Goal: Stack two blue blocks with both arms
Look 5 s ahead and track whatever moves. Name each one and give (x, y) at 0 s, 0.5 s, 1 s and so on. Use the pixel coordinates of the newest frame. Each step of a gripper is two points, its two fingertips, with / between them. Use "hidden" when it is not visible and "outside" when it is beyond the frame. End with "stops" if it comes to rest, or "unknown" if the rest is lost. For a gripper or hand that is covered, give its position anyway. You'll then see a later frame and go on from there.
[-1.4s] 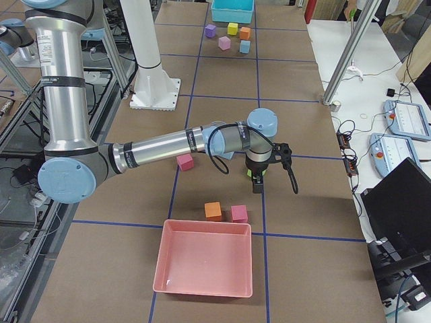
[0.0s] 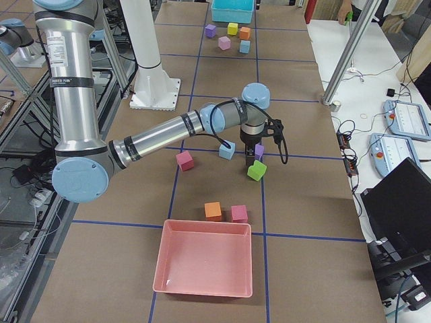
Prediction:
robot's left gripper: (257, 3)/(257, 9) (255, 16)/(255, 22) (255, 24)/(256, 30) (255, 27)/(255, 34) (254, 28)/(254, 34) (253, 29)/(253, 36) (249, 34)/(250, 40) (248, 36)/(248, 42) stops
robot's right gripper: (248, 145)/(248, 164) (237, 133)/(235, 150) (234, 128)/(230, 142) (234, 131)/(230, 145) (233, 133)/(230, 147) (234, 137)/(231, 150) (234, 137)/(231, 151) (233, 139)/(230, 152) (232, 141)/(229, 154) stops

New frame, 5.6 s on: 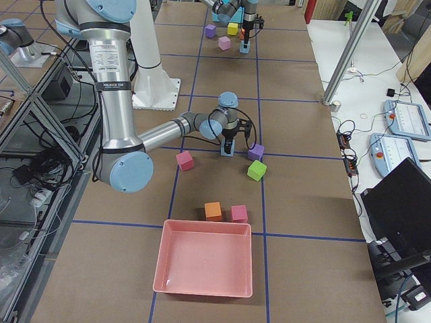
light blue block: (228, 148) (228, 146) (227, 145) (227, 144) (233, 124) (235, 104) (238, 95) (241, 94) (244, 94) stops
light blue block: (244, 46) (244, 46) (244, 47) (244, 48) (245, 47) (249, 46) (252, 46) (254, 47) (256, 48) stops
robot's left gripper: (245, 41)/(244, 47) (245, 42)/(244, 48) (245, 43)/(244, 49) (245, 45)/(244, 49) (246, 44)/(245, 47) (249, 43)/(249, 46) (251, 43)/(252, 46) (253, 43)/(254, 47) (255, 45)/(256, 48) stops
robot's right gripper: (231, 141)/(229, 153) (231, 142)/(229, 151) (231, 142)/(229, 151) (230, 140)/(229, 148) (236, 120)/(234, 128) (236, 98)/(236, 105) (241, 91)/(241, 97) (244, 93)/(245, 99) (247, 90)/(247, 96) stops

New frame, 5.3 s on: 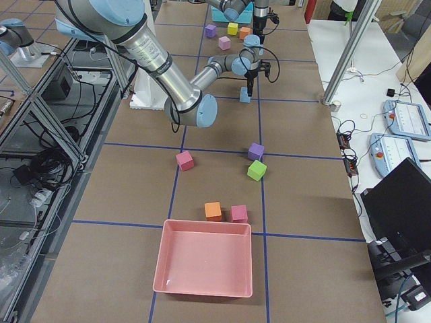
light blue block: (259, 49) hidden hidden (255, 67) hidden hidden hidden hidden hidden hidden hidden
robot's left gripper: (255, 46)/(258, 50) (255, 52)/(257, 56) (256, 64)/(257, 68) (253, 74)/(252, 78) (250, 79)/(250, 84) (251, 80)/(250, 85) (249, 80)/(248, 86) (249, 79)/(248, 86) (257, 71)/(255, 80) (266, 53)/(264, 61) (274, 18)/(271, 26)
robot's right gripper: (250, 85)/(250, 95) (258, 84)/(258, 96) (265, 93)/(265, 105) (267, 99)/(269, 112) (268, 100)/(270, 113) (268, 100)/(270, 113) (268, 99)/(269, 113) (268, 99)/(269, 113) (271, 96)/(272, 110) (280, 100)/(281, 115) (281, 129)/(284, 145)

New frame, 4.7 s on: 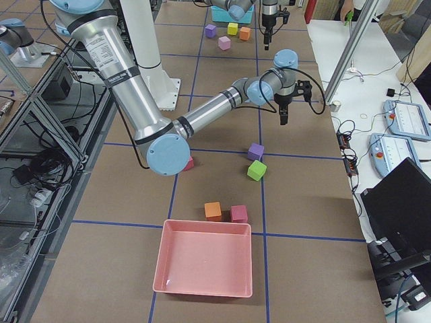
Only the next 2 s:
robot's left gripper: (270, 39)/(267, 46) (275, 5)/(272, 12) outside outside outside
robot's right gripper: (282, 110)/(283, 126) (278, 143)/(282, 161) (269, 166)/(272, 188) (260, 175)/(261, 198) (252, 185)/(253, 208)

